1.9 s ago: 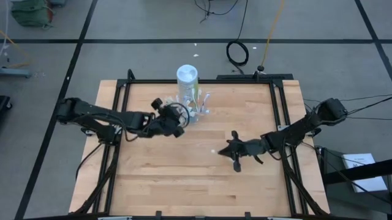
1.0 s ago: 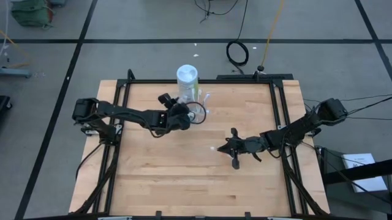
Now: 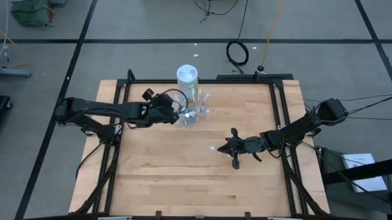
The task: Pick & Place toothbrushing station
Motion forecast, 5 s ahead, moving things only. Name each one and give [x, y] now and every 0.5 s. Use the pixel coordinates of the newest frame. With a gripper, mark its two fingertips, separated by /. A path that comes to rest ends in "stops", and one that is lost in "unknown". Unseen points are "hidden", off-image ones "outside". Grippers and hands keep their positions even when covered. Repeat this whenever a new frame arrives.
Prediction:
pale pink toothbrush: [222, 154] [222, 154] [222, 154] [221, 148] [215, 133] [209, 121] [204, 112] [200, 104] [203, 104] stops
robot's left gripper: [168, 96]/[172, 101] [188, 120]/[191, 126] [191, 107]/[195, 111] [191, 93]/[195, 98] [188, 90]/[192, 95] [180, 91]/[184, 97] [179, 93]/[182, 99] [173, 97]/[177, 103] [161, 99]/[165, 105] [152, 96]/[156, 101] [155, 102]/[159, 108]
robot's right gripper: [217, 149]/[217, 149] [217, 149]/[217, 149] [217, 149]/[217, 149] [216, 149]/[216, 149] [213, 123]/[213, 123] [207, 112]/[207, 112] [202, 90]/[202, 90] [199, 94]/[199, 94] [201, 99]/[201, 99] [204, 102]/[205, 102] [207, 110]/[209, 105]

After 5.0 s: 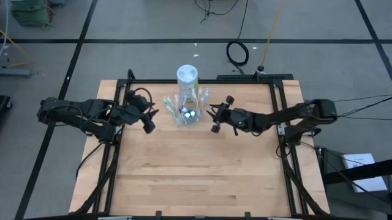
robot's left gripper: [155, 102]/[159, 108] [156, 106]/[160, 112] [141, 98]/[144, 104] [131, 93]/[133, 100] [133, 97]/[135, 104] [138, 103]/[139, 109] [142, 109]/[143, 115] [151, 115]/[152, 120] [152, 117]/[153, 123] [153, 118]/[153, 124] [155, 120]/[155, 126]
robot's right gripper: [207, 110]/[209, 105] [216, 110]/[219, 104] [234, 117]/[235, 111] [251, 111]/[251, 105] [262, 107]/[263, 101] [267, 107]/[267, 101] [262, 119]/[261, 113] [258, 124]/[257, 118] [253, 126]/[252, 121] [249, 129]/[249, 124] [248, 130]/[248, 125]

